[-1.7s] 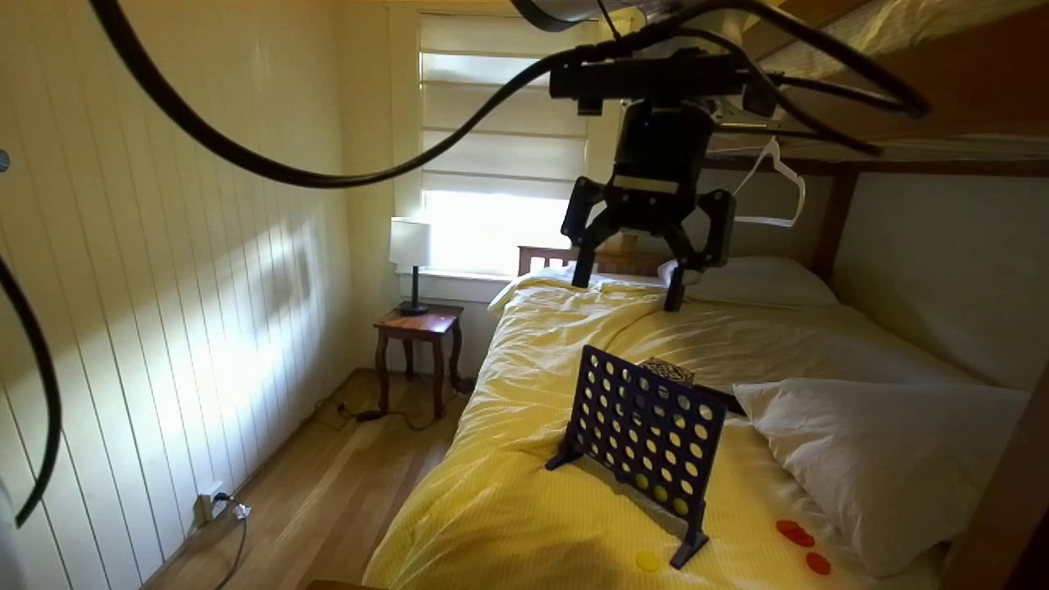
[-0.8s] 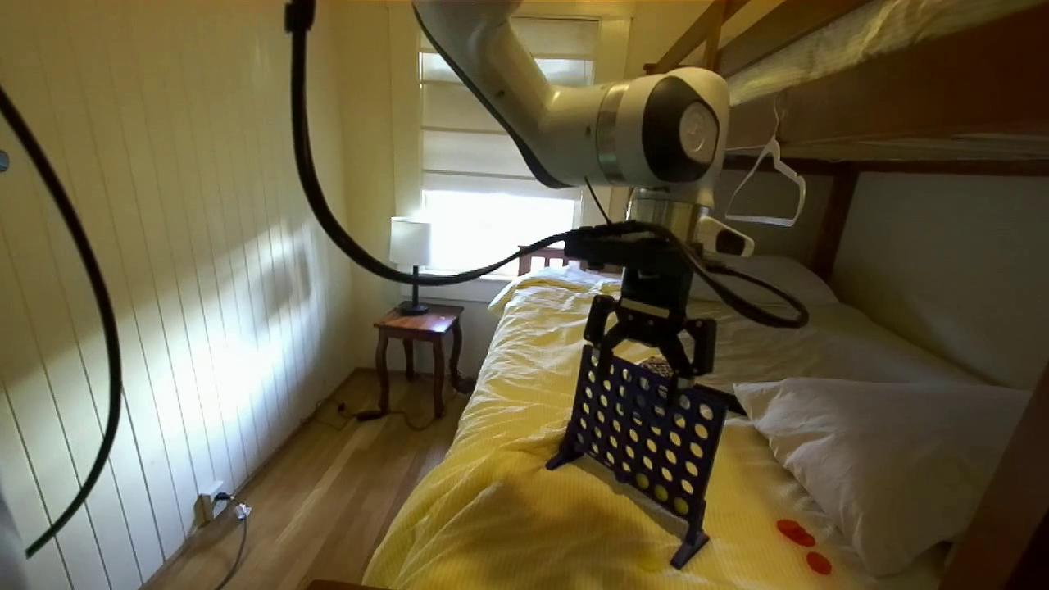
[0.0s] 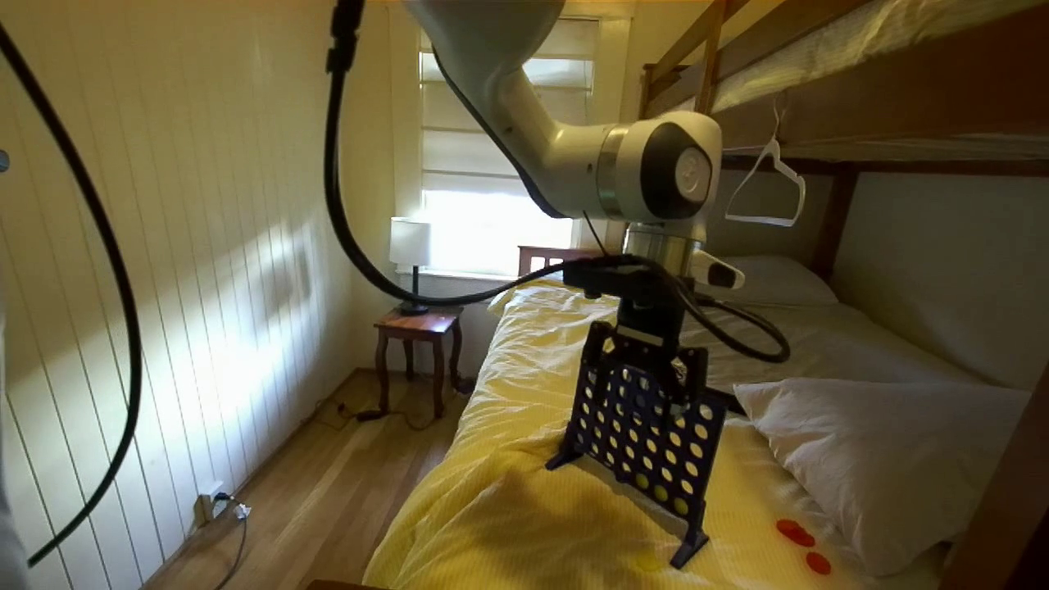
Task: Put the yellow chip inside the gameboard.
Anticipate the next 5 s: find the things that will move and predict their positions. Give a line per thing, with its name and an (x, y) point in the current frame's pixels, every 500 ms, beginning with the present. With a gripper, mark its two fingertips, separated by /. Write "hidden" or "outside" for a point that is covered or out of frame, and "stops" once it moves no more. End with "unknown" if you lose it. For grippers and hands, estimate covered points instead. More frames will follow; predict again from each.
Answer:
gripper: (666, 432)/(604, 407) (661, 471)/(604, 446) (654, 513)/(599, 487) (648, 539)/(594, 511) (650, 540)/(595, 512) (657, 547)/(603, 521) (660, 552)/(606, 529) (658, 552)/(604, 531) (653, 551)/(599, 532) (649, 549)/(596, 531) (660, 553)/(605, 536)

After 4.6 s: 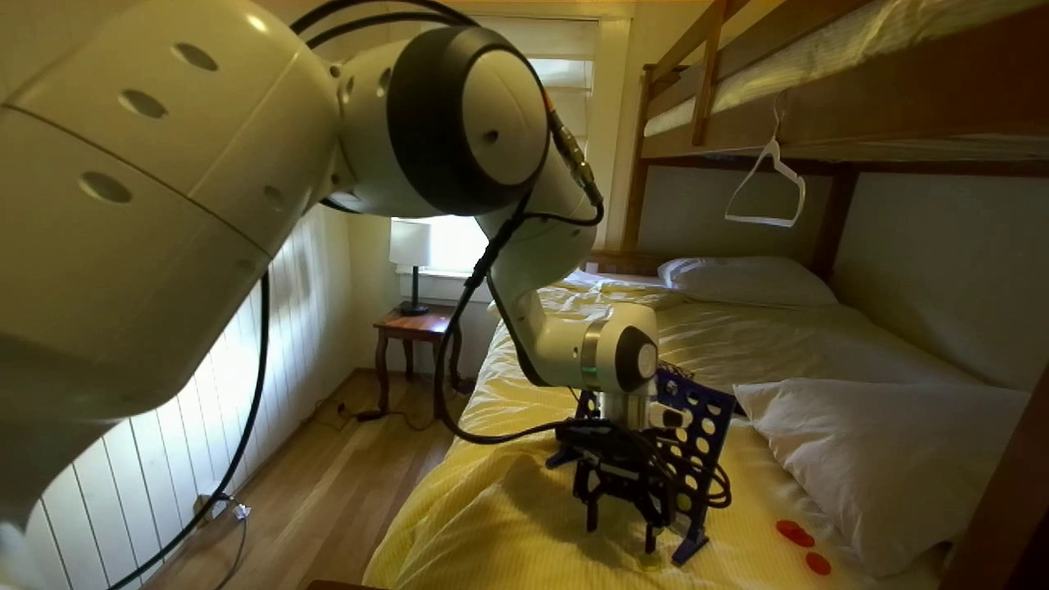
yellow chip: (649, 562) (649, 562) (648, 562) (647, 562) (643, 562) (639, 562) (639, 560) (633, 560) (620, 558) (606, 555) (597, 553)
gripper: (650, 550)/(596, 531) (663, 555)/(607, 539) (671, 566)/(616, 551) (668, 561)/(627, 553) (661, 557)/(635, 553) (674, 557)/(631, 550) (656, 560)/(637, 557) (651, 565)/(635, 562) (660, 560)/(617, 553) (642, 556)/(592, 544) (615, 558)/(589, 551)

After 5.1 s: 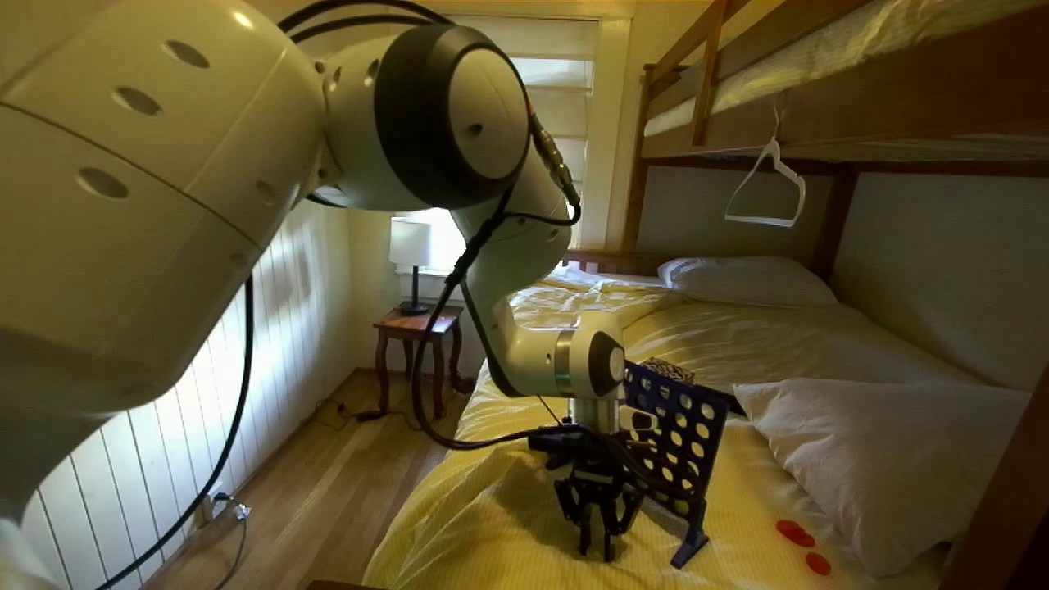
gripper: (611, 558)/(590, 552) (611, 559)/(590, 553) (617, 555)/(583, 545) (612, 550)/(575, 540) (606, 548)/(576, 541) (612, 549)/(574, 541) (612, 550)/(578, 545) (604, 547)/(583, 544) (597, 548)/(588, 546) stops

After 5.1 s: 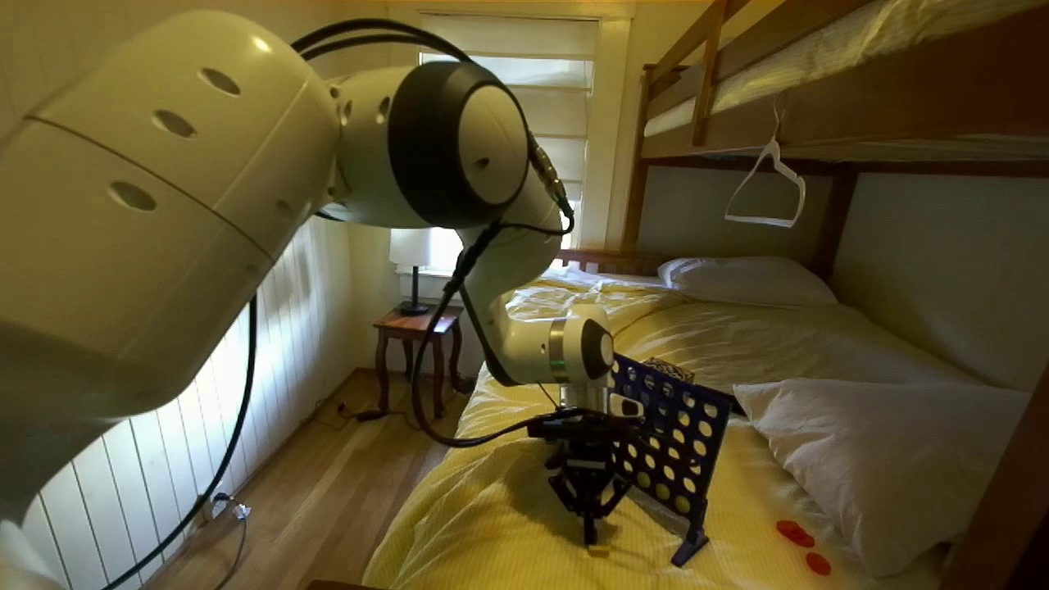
yellow chip: (597, 541) (596, 517) (582, 497) (572, 479) (568, 458) (589, 415) (602, 376) (596, 356) (599, 352) (603, 343) hidden
gripper: (594, 542)/(593, 542) (592, 517)/(591, 516) (578, 499)/(577, 498) (567, 480)/(567, 480) (562, 456)/(562, 456) (582, 411)/(582, 411) (599, 364)/(598, 364) (586, 346)/(585, 346) (590, 345)/(589, 345) (599, 334)/(599, 334) (622, 344)/(621, 344)

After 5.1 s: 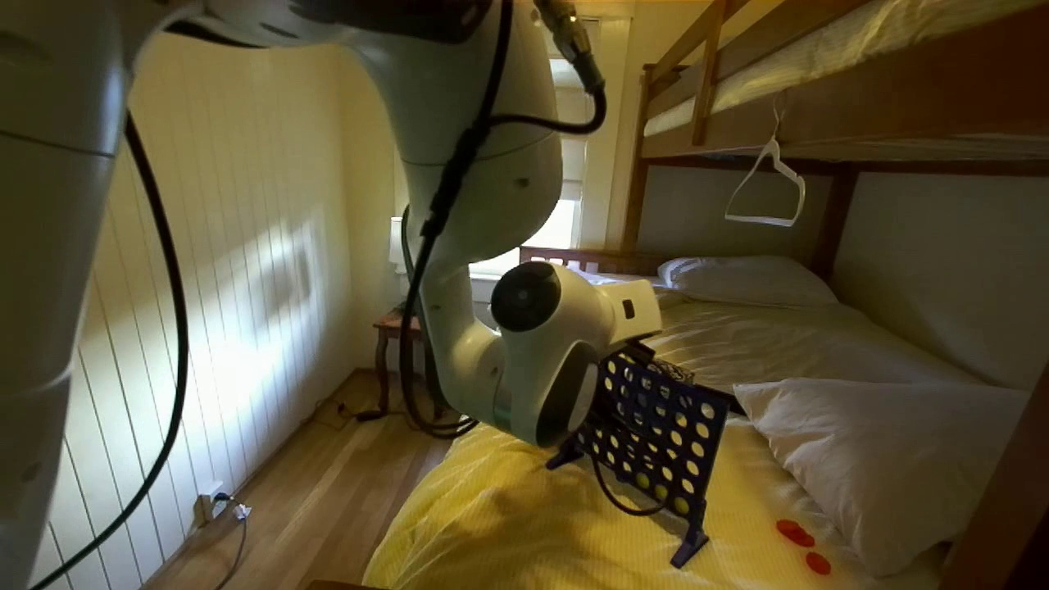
gripper: (625, 345)/(624, 344) (629, 345)/(629, 345) (629, 345)/(629, 345) (629, 335)/(628, 335) (632, 333)/(632, 332) (634, 336)/(634, 335) (640, 344)/(640, 344) (641, 350)/(641, 350) stops

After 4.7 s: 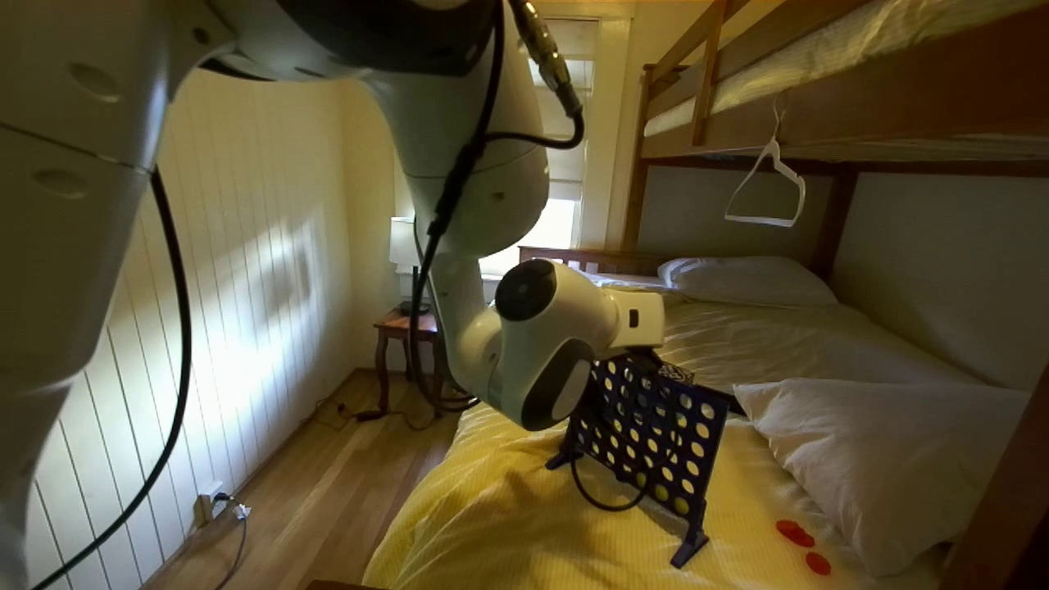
gripper: (643, 351)/(643, 350) (647, 352)/(647, 352) (645, 354)/(645, 354) (645, 358)/(645, 357) (643, 357)/(643, 356) (642, 358)/(642, 358) (640, 358)/(640, 358) (644, 365)/(624, 352) (645, 368)/(605, 343) stops

